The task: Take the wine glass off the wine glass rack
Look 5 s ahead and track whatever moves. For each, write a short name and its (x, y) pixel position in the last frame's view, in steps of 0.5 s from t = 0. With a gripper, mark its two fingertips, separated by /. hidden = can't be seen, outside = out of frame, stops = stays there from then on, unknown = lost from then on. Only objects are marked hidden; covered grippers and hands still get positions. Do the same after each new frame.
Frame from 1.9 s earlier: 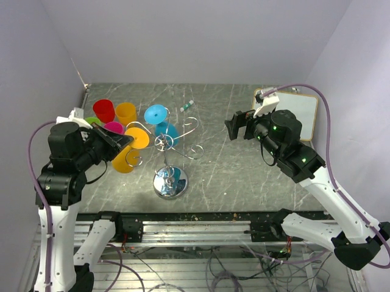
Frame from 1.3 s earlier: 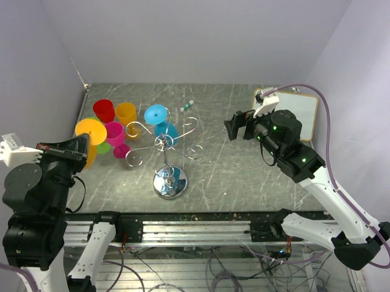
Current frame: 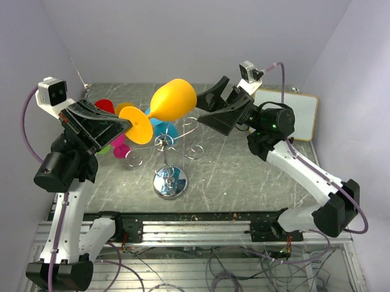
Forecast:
orange plastic wine glass: (160, 109) (163, 119) (176, 118) (201, 114) (227, 114) (240, 138) (241, 151) stops
robot's left gripper: (131, 119)/(131, 119) (130, 128)/(130, 128) (137, 117)/(129, 125) (138, 111)/(136, 119) (136, 111)/(138, 116) (136, 111)/(139, 116) (134, 111)/(138, 116) (134, 111)/(139, 115) (122, 111)/(135, 105) (129, 112)/(144, 105) (139, 113)/(151, 109)
robot's right gripper: (198, 116)/(188, 100) (196, 121)/(188, 113) (201, 128)/(200, 126) (218, 98)/(218, 97) (225, 106)/(225, 107) (231, 129)/(232, 130) (234, 143)/(235, 144) (227, 133)/(246, 141) (240, 111)/(261, 124) (243, 111)/(264, 124) (244, 111)/(265, 125)

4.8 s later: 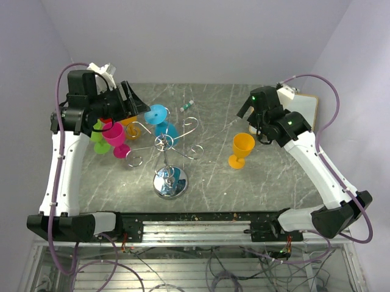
blue plastic wine glass: (162, 126) (162, 126) (163, 125) (162, 122) (157, 121) (155, 121) (158, 120) (160, 116) (160, 121) (150, 125) (144, 115)
robot's left gripper: (137, 113)/(150, 108) (142, 114)/(153, 110) (147, 115)/(156, 112) (151, 113)/(154, 112) (152, 111)/(153, 111) (155, 109)/(155, 109) (155, 103)/(155, 103) (157, 101)/(157, 101) (158, 108)/(158, 108) (154, 115)/(154, 115) (133, 106)/(133, 106)

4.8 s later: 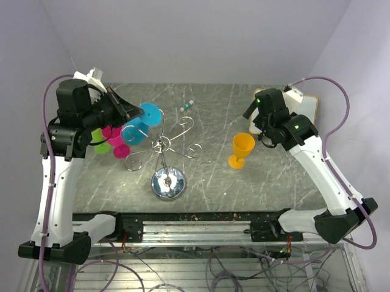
blue plastic wine glass: (141, 124) (147, 104) (154, 86) (172, 99) (177, 105) (181, 111) (202, 98) (226, 77) (234, 92) (232, 114) (223, 133)
robot's left gripper: (143, 111)/(143, 111) (125, 99)/(125, 99) (143, 88)/(143, 88) (146, 103)/(146, 103) (144, 108)/(144, 108) (142, 106)/(142, 106) (152, 106)/(138, 122) (147, 102)/(148, 114) (140, 101)/(146, 110) (140, 101)/(146, 108) (141, 100)/(148, 107)
robot's right gripper: (251, 112)/(272, 126) (251, 112)/(272, 126) (246, 103)/(265, 117) (215, 100)/(222, 92) (210, 106)/(204, 92) (197, 115)/(195, 113) (203, 108)/(203, 107) (231, 85)/(231, 84) (248, 82)/(248, 83) (228, 106)/(229, 106) (212, 126)/(213, 127)

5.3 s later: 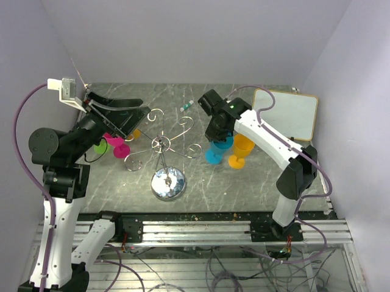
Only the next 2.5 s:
blue plastic wine glass: (219, 147) (219, 156) stops
robot's left gripper: (141, 99)/(148, 106) (141, 100)/(148, 107) (140, 101)/(148, 108) (135, 101)/(145, 106) (100, 99)/(120, 100) (66, 100)/(96, 99)
robot's right gripper: (211, 141)/(212, 141) (211, 151)/(212, 151) (201, 143)/(220, 150) (208, 115)/(230, 126) (251, 92)/(274, 100) (290, 94)/(313, 102)

